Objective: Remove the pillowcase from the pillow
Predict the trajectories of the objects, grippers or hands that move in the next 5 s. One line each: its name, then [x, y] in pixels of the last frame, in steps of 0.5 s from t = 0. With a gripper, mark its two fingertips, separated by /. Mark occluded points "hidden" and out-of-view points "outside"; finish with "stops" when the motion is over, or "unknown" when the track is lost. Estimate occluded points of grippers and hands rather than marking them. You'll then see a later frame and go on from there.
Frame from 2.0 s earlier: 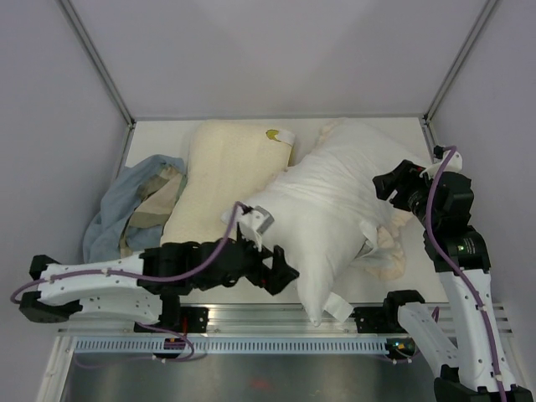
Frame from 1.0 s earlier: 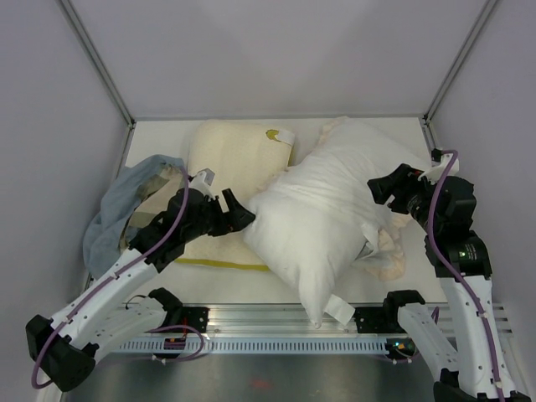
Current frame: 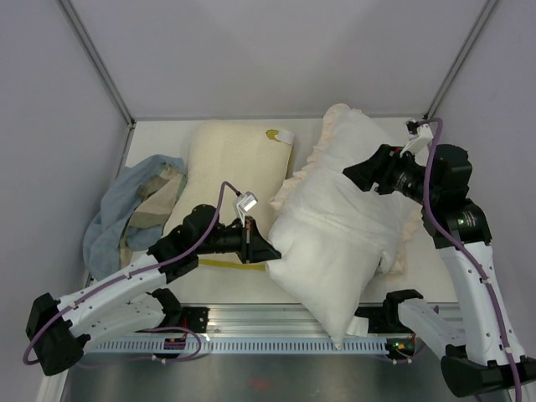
white pillow: [350, 221] [350, 223] [350, 223] [349, 224] [347, 225] [345, 219] [334, 201] [322, 191] [319, 187] [322, 181] [326, 175]
white pillowcase with peach ruffle: [364, 181] [367, 181] [368, 179] [372, 178] [379, 180] [387, 184] [392, 191] [391, 196] [387, 195] [386, 191] [385, 187]
robot's left gripper: [280, 254]/[280, 254] [282, 256]/[282, 256] [281, 257]/[281, 257] [277, 257]/[277, 257] [269, 256]/[269, 256] [268, 241]/[268, 241] [238, 150]/[249, 146] [232, 206]/[249, 208] [247, 254]/[265, 259] [260, 248]/[273, 252] [276, 213]/[276, 213]
robot's right gripper: [345, 169]/[361, 169] [302, 210]/[317, 203] [292, 226]/[313, 216] [309, 200]/[309, 200] [337, 162]/[337, 162] [363, 159]/[363, 159] [346, 156]/[365, 160] [346, 162]/[375, 166] [341, 180]/[368, 182] [340, 189]/[366, 190] [337, 214]/[356, 215]

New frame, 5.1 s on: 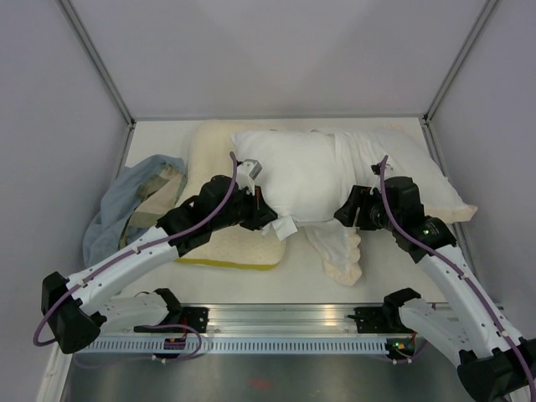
white pillow: [327, 174] [300, 177] [272, 180] [267, 189] [265, 196] [267, 198] [276, 201] [283, 202] [290, 206] [293, 213] [294, 216]
white pillowcase with peach ruffle: [385, 186] [361, 188] [337, 191] [342, 191] [342, 191] [344, 191] [352, 188] [352, 188] [351, 188] [354, 188] [364, 192]
robot's left gripper: [276, 214]/[276, 214] [260, 204]/[260, 204] [213, 223]/[213, 223] [237, 252]/[253, 263] [183, 229]/[205, 228] [182, 196]/[214, 187] [189, 195]/[217, 186] [221, 179]/[227, 178] [237, 198]/[237, 198] [238, 209]/[238, 209] [228, 217]/[228, 217]
robot's right gripper: [335, 214]/[353, 215] [345, 210]/[345, 210] [339, 208]/[341, 208] [329, 197]/[349, 194] [314, 188]/[333, 188] [277, 182]/[295, 180] [303, 224]/[320, 222] [306, 228]/[324, 227] [297, 167]/[320, 163] [298, 166]/[303, 165] [344, 148]/[344, 148]

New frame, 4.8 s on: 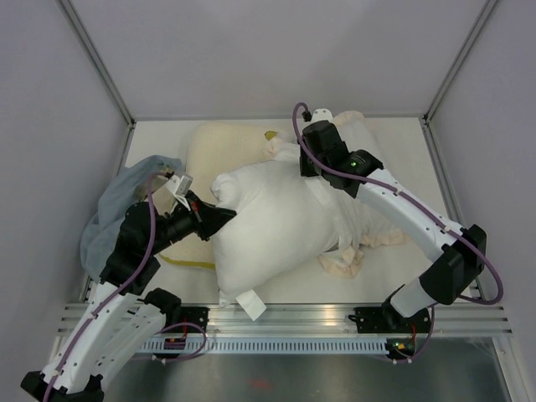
white pillow: [293, 214] [295, 219] [292, 195] [283, 190] [280, 189] [281, 185] [282, 181] [271, 179] [251, 178] [245, 184] [242, 193]
white pillowcase with peach ruffle: [355, 189] [380, 196] [375, 202] [363, 202] [357, 201] [354, 200] [351, 200] [343, 202] [332, 206] stops
cream pillow with yellow trim: [229, 197] [229, 197] [229, 197] [229, 197] [229, 197] [229, 197] [229, 197] [226, 198] [221, 200] [217, 202] [215, 202]
blue and tan cloth: [131, 214] [131, 214] [131, 214] [131, 214] [131, 214] [131, 214] [131, 214] [129, 215] [125, 217] [123, 219] [121, 220]
robot's left gripper: [235, 211]/[235, 211] [223, 220]/[223, 220] [233, 174]/[234, 174] [198, 194]/[225, 194] [200, 234]/[223, 232] [231, 248]/[233, 247] [233, 221]/[233, 221] [229, 211]/[229, 211] [187, 212]/[187, 212] [178, 222]/[178, 222] [176, 229]/[176, 229]
robot's right gripper: [306, 162]/[306, 162] [373, 151]/[373, 151] [356, 146]/[386, 152] [350, 199]/[377, 204] [342, 203]/[367, 208] [343, 202]/[368, 208] [340, 214]/[359, 218] [343, 219]/[343, 219] [351, 218]/[351, 218] [354, 216]/[354, 216] [360, 215]/[360, 215]

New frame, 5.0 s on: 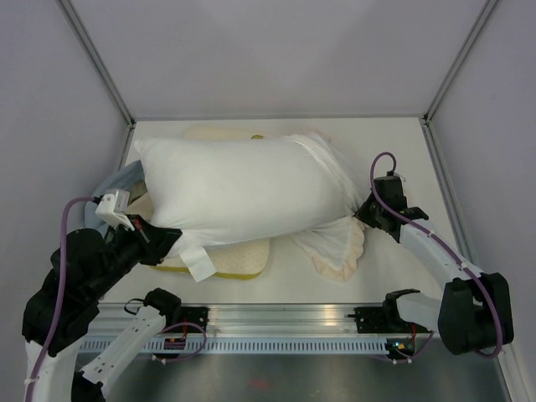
white pillow: [242, 192] [238, 208] [245, 219] [258, 226] [265, 226] [275, 224] [289, 224] [310, 222] [342, 210] [345, 205] [343, 205]
white pillowcase with peach ruffle: [335, 206] [343, 199] [363, 185] [378, 158] [380, 148] [378, 146] [381, 141] [383, 138] [390, 138] [395, 138] [395, 137]
robot's left gripper: [177, 229]/[177, 229] [153, 235]/[153, 235] [149, 238]/[149, 238] [161, 244]/[161, 244] [183, 234]/[183, 234] [183, 238]/[183, 238] [207, 242]/[207, 242] [239, 204]/[239, 204] [308, 143]/[308, 143] [288, 128]/[311, 125] [240, 127]/[269, 125]
robot's right gripper: [360, 215]/[360, 215] [373, 211]/[373, 211] [400, 178]/[400, 178] [434, 123]/[434, 123] [432, 85]/[432, 85] [394, 120]/[419, 137] [312, 157]/[314, 157] [327, 200]/[327, 200] [359, 196]/[361, 196] [367, 190]/[396, 198] [401, 160]/[430, 176]

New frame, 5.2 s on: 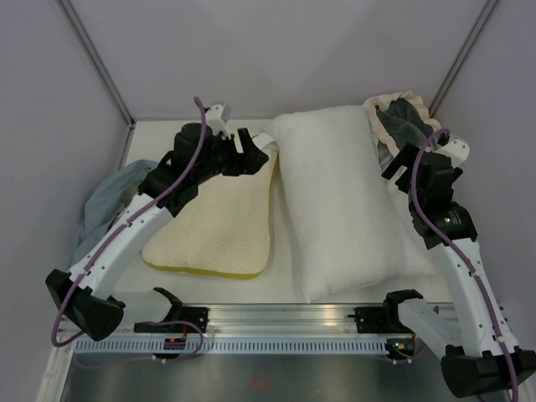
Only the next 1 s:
robot's left gripper: [246, 156]/[268, 156] [259, 218]/[279, 219] [239, 231]/[256, 235]
robot's right gripper: [394, 162]/[423, 178] [370, 194]/[397, 206] [377, 191]/[407, 201]

